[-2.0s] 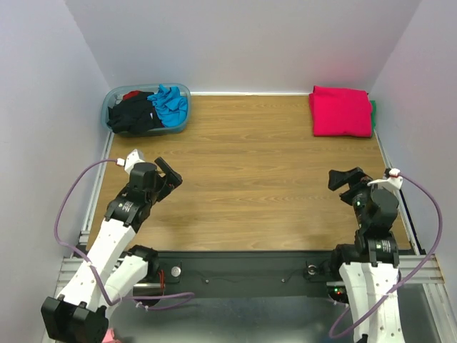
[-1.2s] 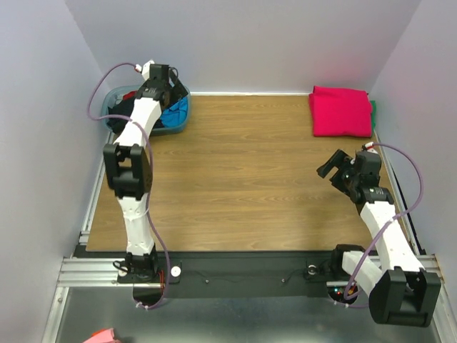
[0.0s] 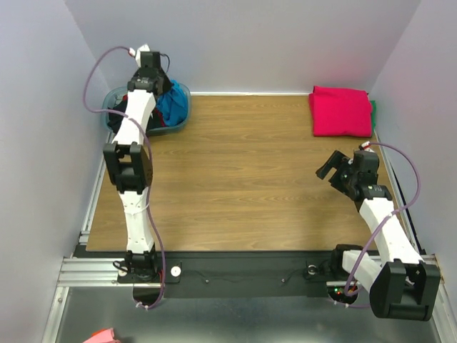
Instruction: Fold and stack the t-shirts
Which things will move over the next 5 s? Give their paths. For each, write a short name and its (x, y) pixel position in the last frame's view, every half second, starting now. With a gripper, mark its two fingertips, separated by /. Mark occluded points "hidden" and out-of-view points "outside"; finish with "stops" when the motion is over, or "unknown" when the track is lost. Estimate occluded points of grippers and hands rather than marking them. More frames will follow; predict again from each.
blue t-shirt: (171, 104) (202, 82) (267, 140) (279, 177) (263, 190) (263, 190) (263, 190) (262, 190) (261, 190) (262, 191) (261, 170)
robot's left gripper: (167, 86)/(167, 86) (213, 45)/(213, 45) (271, 62)/(271, 62) (189, 145)/(211, 139) (176, 170)/(197, 160) (199, 162)/(216, 154) (210, 153)/(219, 149) (214, 149)/(214, 149) (203, 166)/(203, 166) (196, 172)/(196, 172) (185, 112)/(185, 112)
robot's right gripper: (317, 171)/(336, 183) (319, 167)/(338, 179) (324, 166)/(343, 178) (328, 166)/(348, 179) (290, 188)/(310, 195) (282, 197)/(302, 206) (285, 199)/(306, 208) (287, 200)/(307, 210) (289, 201)/(300, 207) (296, 199)/(296, 199) (325, 111)/(325, 111)

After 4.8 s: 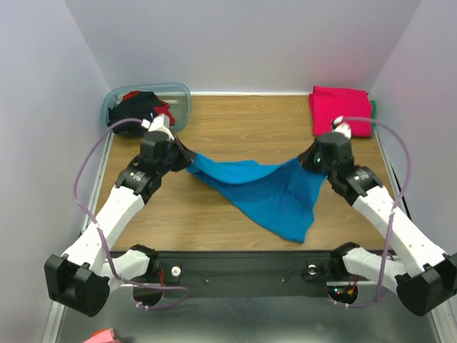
blue t-shirt: (266, 191) (255, 147) (241, 138) (248, 112) (257, 102) (262, 146) (256, 169) stops
robot's left gripper: (195, 153)/(195, 153) (155, 88)/(155, 88) (147, 77)/(147, 77) (185, 43)/(185, 43) (181, 35)/(181, 35) (200, 192)/(204, 191) (174, 187)/(194, 175) (189, 185)/(209, 175) (188, 180)/(206, 170) (184, 180)/(202, 170) (187, 170)/(205, 160)
robot's right gripper: (302, 157)/(302, 157) (368, 73)/(368, 73) (371, 65)/(371, 65) (318, 42)/(318, 42) (357, 16)/(357, 16) (316, 176)/(319, 177) (303, 182)/(323, 193) (298, 182)/(320, 192) (319, 200)/(336, 218) (323, 182)/(337, 203) (277, 152)/(297, 160)

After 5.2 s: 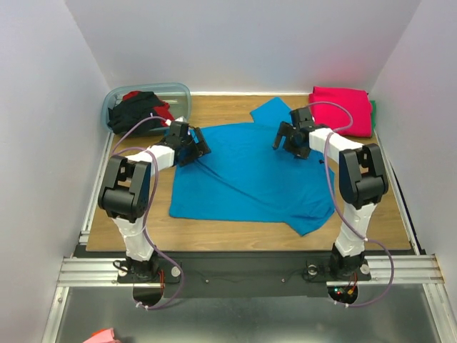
robot's left gripper: (193, 160)/(211, 151) (188, 161)/(207, 152) (165, 201)/(183, 186) (174, 210)/(178, 205) (173, 203)/(173, 203) (171, 207)/(171, 207) (170, 207)/(170, 207) (171, 208)/(171, 208) (172, 209)/(172, 209) stops
robot's right gripper: (277, 148)/(297, 156) (284, 146)/(304, 153) (309, 169)/(328, 183) (319, 175)/(337, 192) (321, 195)/(336, 213) (324, 216)/(331, 226) (322, 217)/(329, 225) (322, 215)/(322, 215) (332, 207)/(332, 207) (333, 222)/(333, 222) (329, 197)/(329, 197)

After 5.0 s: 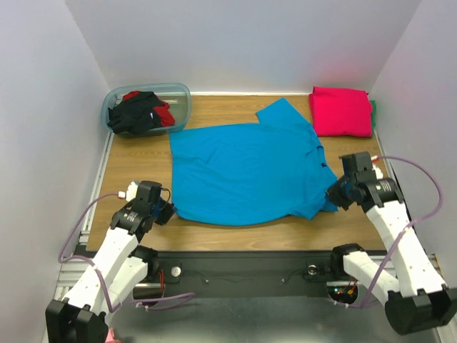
blue t-shirt: (254, 169) (255, 159) (254, 156) stops
robot's left gripper: (175, 209)/(175, 209) (176, 191)/(176, 191) (172, 186)/(172, 186) (165, 193)/(175, 176) (161, 181)/(172, 161) (171, 190)/(184, 171) (172, 191)/(185, 173) (174, 187)/(187, 168) (180, 186)/(194, 168) (178, 188)/(192, 171) (174, 168)/(189, 152)
robot's right gripper: (329, 197)/(329, 197) (320, 165)/(320, 165) (312, 149)/(312, 149) (309, 143)/(309, 143) (292, 138)/(311, 150) (270, 162)/(289, 171) (260, 143)/(278, 152) (260, 136)/(279, 143) (277, 161)/(298, 168) (278, 168)/(299, 175) (280, 170)/(300, 178)

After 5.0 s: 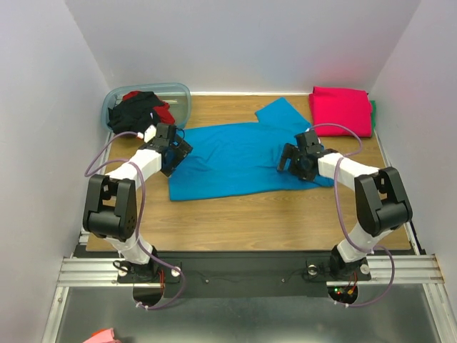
blue t-shirt: (253, 156) (254, 156) (255, 158) (258, 182) (257, 190) stops
robot's left gripper: (174, 168)/(189, 152) (186, 173)/(202, 157) (192, 186)/(208, 171) (197, 214)/(212, 199) (184, 223)/(201, 206) (168, 175)/(186, 158) (169, 161)/(182, 152) (173, 160)/(178, 157) (176, 158)/(176, 158) stops
robot's right gripper: (280, 170)/(300, 178) (284, 162)/(305, 169) (299, 168)/(318, 179) (313, 197)/(328, 215) (321, 201)/(334, 223) (313, 152)/(332, 166) (300, 128)/(321, 138) (295, 133)/(316, 141) (281, 120)/(302, 122) (285, 125)/(296, 126) (293, 129)/(293, 129)

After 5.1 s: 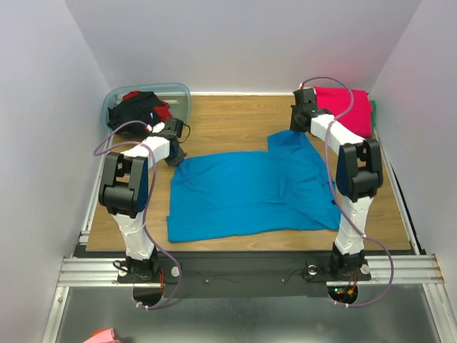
blue t-shirt: (258, 191) (258, 194) (257, 203) stops
robot's left gripper: (178, 163)/(178, 163) (179, 168)/(179, 168) (174, 178)/(174, 178) (169, 192)/(175, 188) (158, 189)/(175, 171) (187, 197)/(206, 185) (185, 194)/(204, 182) stops
robot's right gripper: (298, 127)/(298, 127) (314, 138)/(314, 138) (324, 161)/(324, 161) (325, 182)/(335, 188) (310, 177)/(331, 190) (283, 169)/(302, 177) (283, 182)/(302, 189) (283, 177)/(296, 182) (287, 187)/(287, 187) (287, 206)/(289, 206) (278, 200)/(295, 208)

